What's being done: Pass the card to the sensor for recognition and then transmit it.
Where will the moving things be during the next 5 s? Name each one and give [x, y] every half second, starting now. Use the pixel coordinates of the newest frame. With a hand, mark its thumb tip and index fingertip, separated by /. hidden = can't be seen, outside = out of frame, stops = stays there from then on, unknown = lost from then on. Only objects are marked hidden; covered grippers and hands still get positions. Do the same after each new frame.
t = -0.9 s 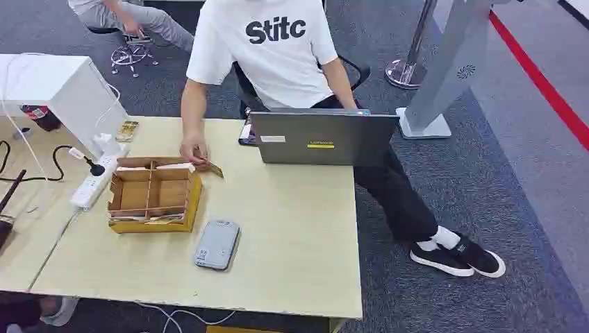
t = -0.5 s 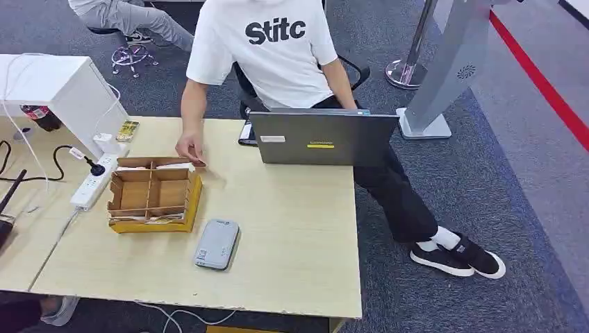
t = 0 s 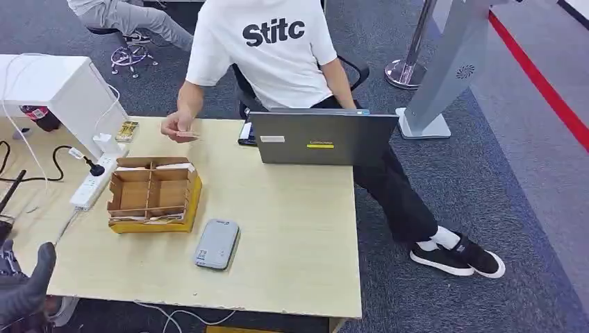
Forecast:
small yellow printed card: [187, 134] [122, 178] [144, 186] [165, 193] [187, 201] hidden hidden hidden [203, 183] [213, 166] [222, 152]
left robot hand: [48, 245]/[9, 242] [110, 212]/[42, 170] [135, 210]/[91, 179] [160, 209]/[141, 187] [184, 208]/[190, 196] [207, 229]/[214, 215] [221, 239]/[228, 225] [212, 220]/[218, 207] [201, 202]/[208, 184] [205, 216]/[214, 183] [204, 228]/[214, 185]
human hand on the right: [185, 130]/[180, 137] [132, 165]/[118, 170] [141, 161]/[123, 170] [151, 157]/[128, 170] [160, 153]/[133, 169] [169, 146]/[148, 167] [176, 142]/[160, 166] [176, 146]/[165, 170] [183, 152]/[179, 172] [201, 150]/[205, 163] [213, 147]/[222, 155]

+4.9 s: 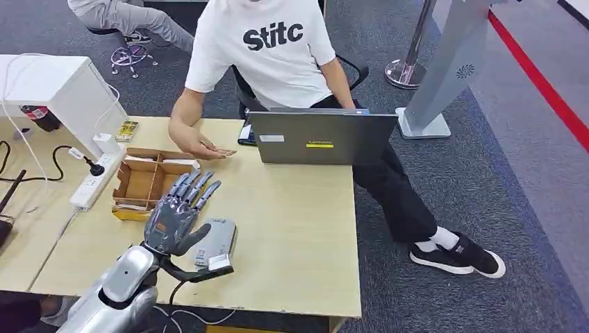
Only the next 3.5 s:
left robot hand: [209, 226]/[219, 183] [186, 234]/[194, 191] [163, 242]/[168, 199] [152, 243]/[156, 202] [158, 234]/[162, 200] [164, 225]/[169, 197] [158, 212]/[163, 190] [153, 199]/[156, 184]
human hand on the right: [215, 148]/[226, 155] [204, 145]/[207, 152] [192, 142]/[187, 148] [185, 142]/[176, 148] [184, 146]/[178, 154] [184, 151]/[179, 160] [174, 149]/[166, 160] [163, 148]/[153, 161]

